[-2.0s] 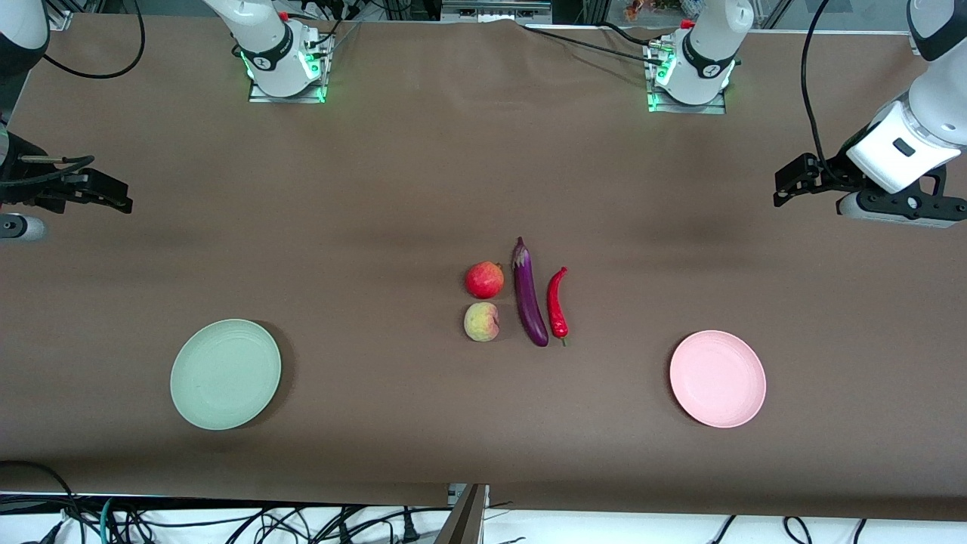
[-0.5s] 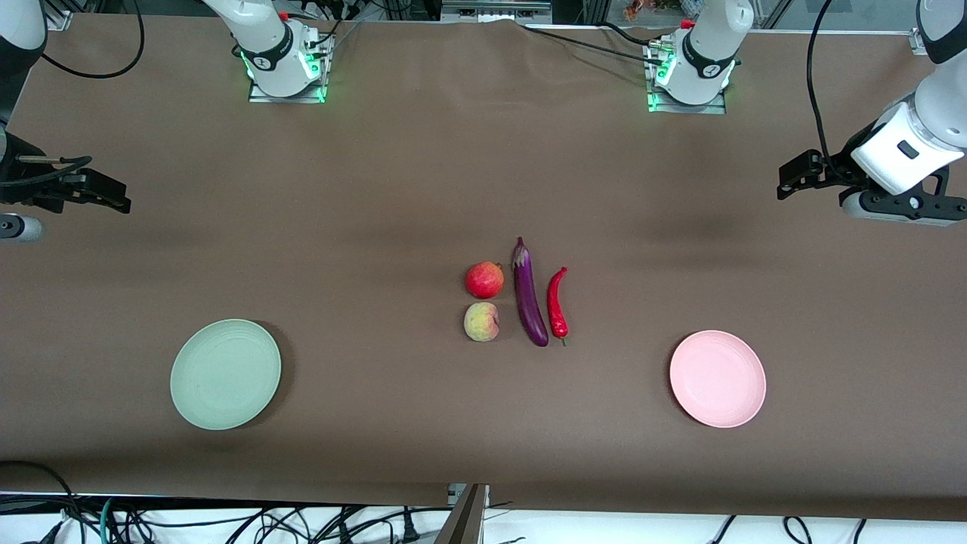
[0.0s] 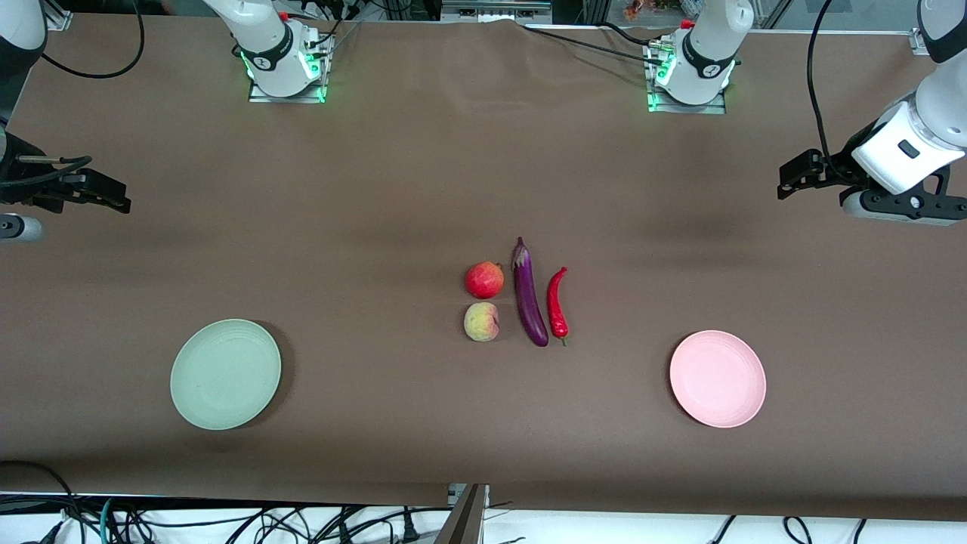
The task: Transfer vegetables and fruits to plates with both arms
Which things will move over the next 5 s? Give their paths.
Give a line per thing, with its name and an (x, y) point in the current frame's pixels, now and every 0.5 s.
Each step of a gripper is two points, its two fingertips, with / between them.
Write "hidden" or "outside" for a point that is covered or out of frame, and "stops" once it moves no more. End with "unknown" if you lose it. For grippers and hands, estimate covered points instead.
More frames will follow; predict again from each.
red chili pepper: (556, 304) (556, 304) (556, 304) (556, 304) (556, 304) (556, 304) (556, 304) (556, 304) hidden hidden (712, 345)
robot's left gripper: (780, 194)/(837, 200) (772, 189)/(829, 196) (771, 182)/(828, 189) (760, 190)/(816, 198) (690, 241)/(741, 254) (621, 303)/(667, 311) (566, 314)/(603, 317) (550, 310)/(580, 313) (550, 314)/(568, 316) (577, 328)/(589, 328) (703, 354)/(715, 355)
robot's right gripper: (64, 207)/(125, 207) (63, 207)/(124, 207) (63, 207)/(124, 207) (63, 207)/(124, 207) (69, 210)/(129, 210) (103, 233)/(158, 232) (175, 264)/(227, 257) (274, 287)/(318, 283) (373, 283)/(416, 280) (418, 281)/(459, 277) (447, 280)/(487, 278)

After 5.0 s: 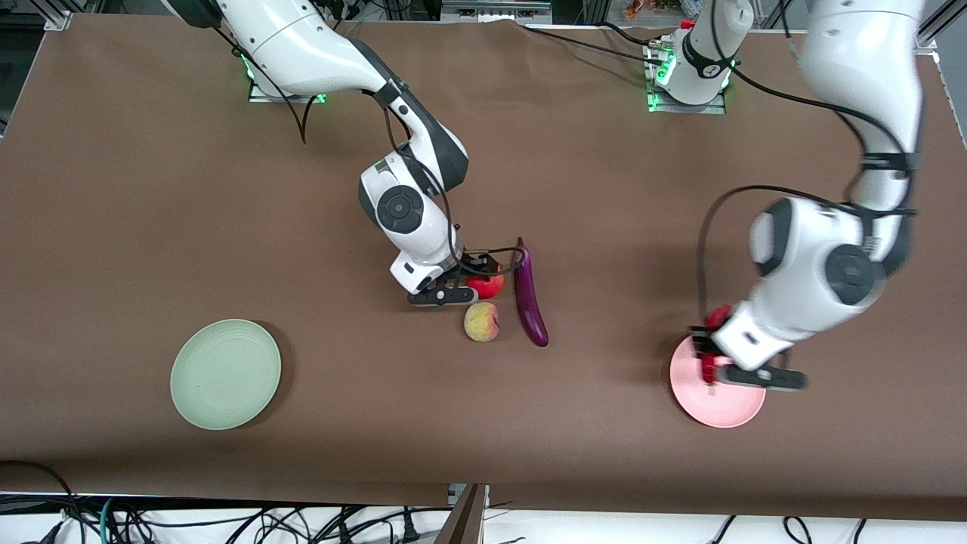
red round fruit: (483, 280) (483, 281) (483, 282) (477, 284) (388, 310) (270, 340) (219, 358) (199, 364) hidden hidden (199, 364)
purple eggplant: (527, 293) (527, 293) (527, 293) (527, 293) (527, 293) (527, 293) (527, 293) (527, 293) (531, 294) (580, 301) (629, 309)
red chili pepper: (712, 345) (716, 358) (720, 371) (713, 378) (699, 378) stops
robot's left gripper: (697, 352)/(710, 354) (758, 389)/(771, 393) (734, 389)/(746, 394) (706, 381)/(718, 385) (696, 377)/(725, 386) (691, 344)/(738, 354) (598, 315)/(643, 317) (516, 301)/(558, 295) (501, 294)/(537, 291) (525, 284)/(541, 282) (615, 294)/(632, 291)
robot's right gripper: (447, 280)/(486, 278) (454, 280)/(494, 280) (463, 287)/(501, 286) (466, 292)/(498, 291) (361, 322)/(397, 316) (248, 354)/(283, 344) (199, 371)/(234, 360) (183, 380)/(222, 365) (234, 377)/(274, 362) (324, 353)/(364, 348) (426, 331)/(466, 331)

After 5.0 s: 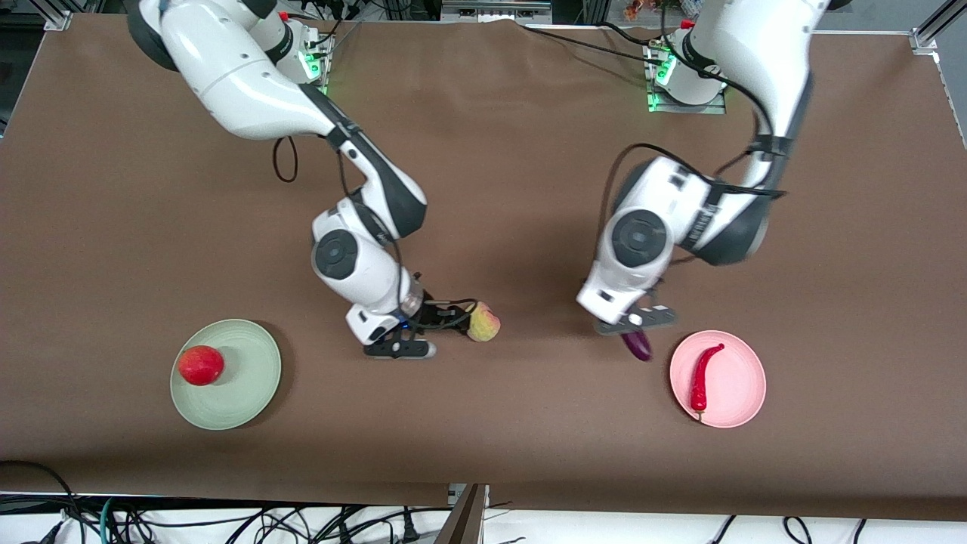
yellow-pink peach: (482, 320) (480, 322) (478, 324) (424, 332) (343, 344) (261, 355) (248, 357) stops
purple eggplant: (627, 308) (675, 337) (724, 366) (736, 377) (730, 377) stops
robot's left gripper: (610, 292)/(627, 289) (726, 325)/(745, 325) (726, 355)/(743, 356) (721, 365)/(741, 365) (728, 368)/(775, 369) (755, 316)/(813, 317) (771, 236)/(834, 237) (799, 195)/(861, 198) (817, 196)/(879, 196) (819, 188)/(881, 188) (819, 187)/(881, 187)
robot's right gripper: (424, 331)/(463, 331) (456, 324)/(494, 325) (462, 330)/(497, 330) (432, 348)/(467, 349) (294, 372)/(331, 366) (245, 370)/(280, 359) (223, 370)/(259, 357) (210, 366)/(251, 349) (158, 299)/(209, 288) (110, 226)/(170, 215) (92, 183)/(154, 175)

